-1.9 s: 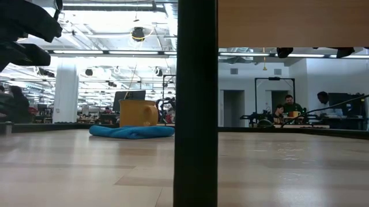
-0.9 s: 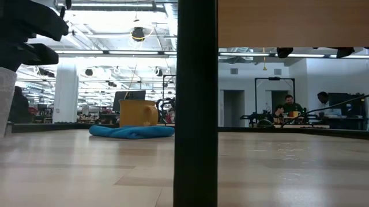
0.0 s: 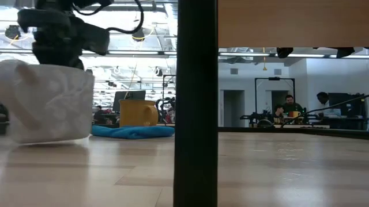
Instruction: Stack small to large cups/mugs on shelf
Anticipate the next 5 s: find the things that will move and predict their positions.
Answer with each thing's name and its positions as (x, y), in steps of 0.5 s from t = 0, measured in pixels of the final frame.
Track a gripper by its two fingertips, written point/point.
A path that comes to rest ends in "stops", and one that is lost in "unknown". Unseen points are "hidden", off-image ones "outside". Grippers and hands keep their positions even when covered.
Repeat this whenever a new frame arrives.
white floral mug: (47, 102) (80, 74) (122, 32) (148, 4) (168, 0) hidden hidden hidden hidden hidden hidden
robot's left gripper: (64, 96)/(64, 96) (91, 76)/(91, 76) (123, 40)/(123, 40) (139, 6)/(139, 6) outside outside outside outside outside outside outside
robot's right gripper: (267, 20)/(261, 29) (267, 20)/(261, 29) (267, 19)/(261, 29) (267, 19)/(261, 29) (267, 20)/(261, 30) (266, 24)/(261, 34) (266, 25)/(260, 35) stops

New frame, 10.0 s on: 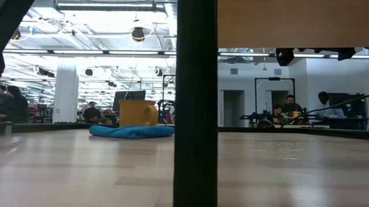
robot's left gripper: outside outside outside outside outside outside (117, 9)/(114, 0) (107, 13)/(103, 6) (106, 18)/(102, 11) (106, 19)/(103, 12) (107, 23)/(104, 16)
robot's right gripper: (267, 26)/(261, 37) (270, 13)/(263, 24) outside outside outside outside outside outside outside outside outside

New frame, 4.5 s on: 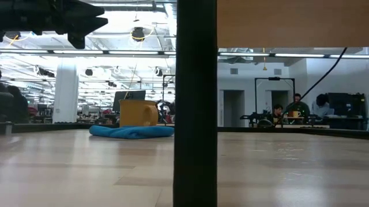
robot's left gripper: (106, 19)/(103, 12) (107, 23)/(104, 16) (107, 25)/(105, 19) (107, 27)/(105, 21) (107, 28)/(105, 22) (107, 29)/(105, 23) (108, 30)/(106, 24) (108, 30)/(106, 24) (107, 35)/(106, 29) stops

